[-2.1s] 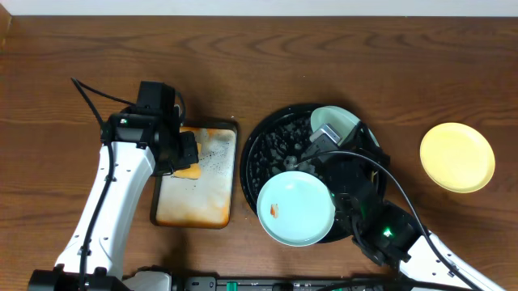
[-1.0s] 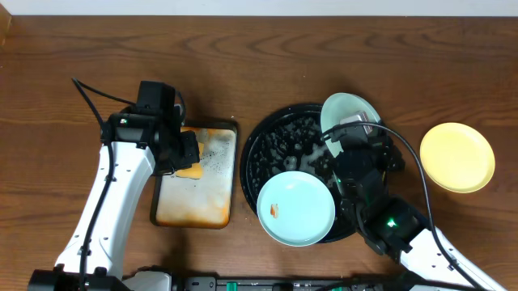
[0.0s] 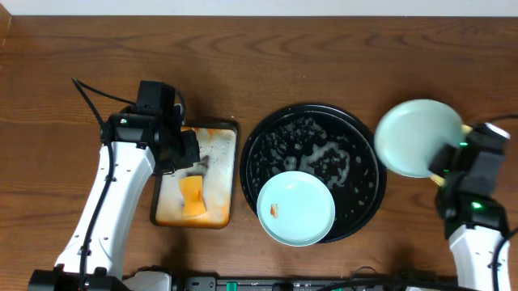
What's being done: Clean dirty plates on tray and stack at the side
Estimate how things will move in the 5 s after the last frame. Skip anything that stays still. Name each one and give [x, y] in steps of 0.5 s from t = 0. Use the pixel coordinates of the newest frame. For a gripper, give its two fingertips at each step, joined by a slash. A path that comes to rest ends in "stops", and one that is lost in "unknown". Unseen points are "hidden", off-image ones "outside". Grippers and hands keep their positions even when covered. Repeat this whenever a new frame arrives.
clean mint plate: [419, 138] [437, 146] [455, 154] stops
sauce-stained mint plate: [296, 209] [296, 209] [296, 209] [297, 209] [302, 201] [312, 172] [315, 167] stops
orange sponge: [193, 196] [193, 196] [193, 196] [193, 196] [193, 196] [193, 196] [193, 196] [194, 192] [197, 187] [198, 188] [201, 188]
robot's left gripper: [186, 159]/[190, 158] [185, 159]/[190, 157] [181, 161]/[194, 158] [180, 161]/[195, 158] [180, 162]/[195, 158] [180, 161]/[195, 158] [182, 183]/[200, 178] [190, 192]/[200, 189] [195, 184]/[199, 183] [187, 188]/[203, 183] [202, 191]/[204, 191]
robot's right gripper: [460, 151]/[460, 151] [496, 180]/[497, 182] [416, 149]/[426, 160] [328, 195]/[341, 193] [329, 206]/[331, 206] [349, 163]/[349, 163] stops

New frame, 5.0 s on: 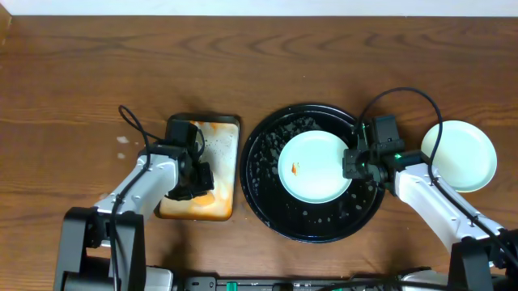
orange sponge: [201, 188] [204, 187] [205, 187] [204, 192] [203, 192] [205, 187] [207, 182] [208, 180] [208, 180] [204, 185] [202, 186]
robot's left gripper: [202, 191]/[204, 191] [193, 185]/[211, 181] [205, 185]/[221, 182] [196, 186]/[213, 182] [192, 194]/[209, 187] [199, 197]/[204, 194] [199, 178]/[213, 176] [199, 176]/[215, 175] [205, 177]/[211, 177] [193, 172]/[219, 168] [185, 188]/[210, 178]

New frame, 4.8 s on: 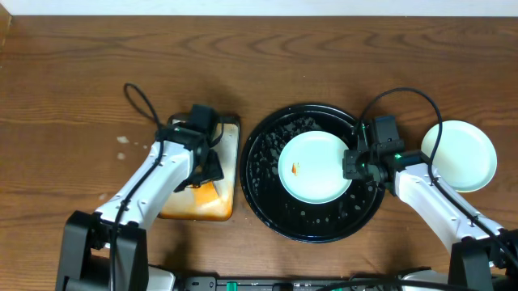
orange sponge: [202, 186] [202, 186] [202, 186] [202, 187] [203, 186] [203, 183] [204, 183] [219, 166] [264, 149] [306, 165] [312, 170]
robot's left gripper: [184, 183]/[210, 175] [192, 192]/[212, 185] [190, 195]/[212, 190] [191, 190]/[213, 184] [195, 192]/[209, 188] [203, 185]/[204, 185] [206, 177]/[208, 177] [215, 159]/[216, 159] [278, 144]/[280, 144] [309, 168]/[310, 168] [310, 174]/[311, 175]

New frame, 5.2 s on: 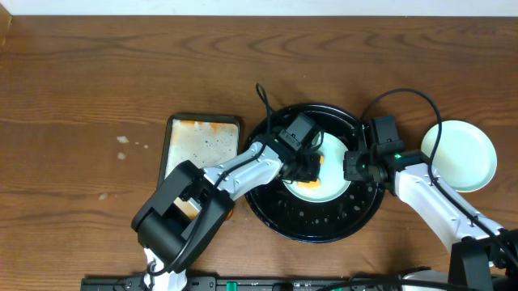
sauce-stained mint plate: [315, 167] [315, 167] [315, 167] [315, 167] [316, 169] [317, 171] [318, 170] [319, 159] [322, 148] [334, 141] [336, 141]
orange sponge: [310, 170] [301, 166] [293, 161] [279, 154] [250, 162] [220, 170] [197, 176] stops
robot's left gripper: [311, 173]/[312, 173] [299, 168]/[300, 168] [288, 163]/[290, 163] [274, 149]/[276, 149] [200, 134]/[202, 134] [185, 165]/[200, 163] [180, 155]/[205, 151] [167, 151]/[203, 145] stops
robot's right gripper: [352, 164]/[352, 164] [352, 165]/[352, 165] [348, 169]/[348, 169] [347, 169]/[347, 169] [347, 163]/[360, 162] [348, 172]/[350, 172] [357, 158]/[357, 158] [359, 146]/[359, 146] [350, 142]/[350, 142] [354, 141]/[354, 141] [355, 141]/[355, 141]

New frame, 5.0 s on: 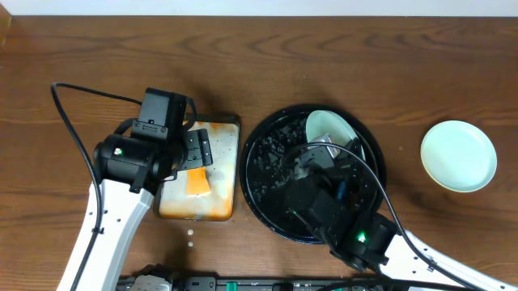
sauce-stained mint plate: [336, 141] [336, 141] [336, 141] [343, 142] [368, 144] [405, 156] [436, 196] [467, 237] [464, 239] [461, 241] [470, 213]
robot's right gripper: [355, 141]/[355, 141] [355, 141]/[355, 141] [355, 141]/[355, 141] [355, 141]/[355, 141] [388, 140]/[388, 140] [455, 158]/[455, 158] [496, 178]/[496, 178] [462, 197]/[463, 198] [437, 199]/[446, 209] [432, 209]/[432, 209] [447, 183]/[447, 183]

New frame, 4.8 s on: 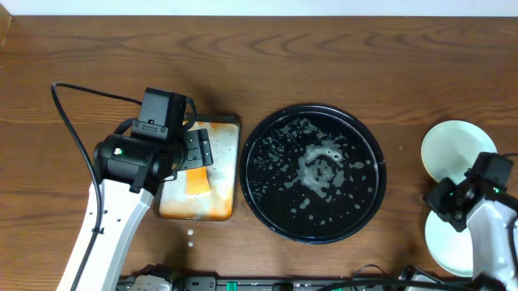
sauce-stained mint plate: [464, 238] [481, 176] [479, 152] [464, 153] [456, 153] stops
robot's right gripper: [436, 202]/[436, 202] [460, 149]/[460, 149] [422, 124]/[430, 132] [378, 136]/[389, 140] [357, 163]/[392, 155] [369, 172]/[414, 156] [381, 180]/[432, 169] [376, 168]/[424, 159] [371, 170]/[417, 161] stops

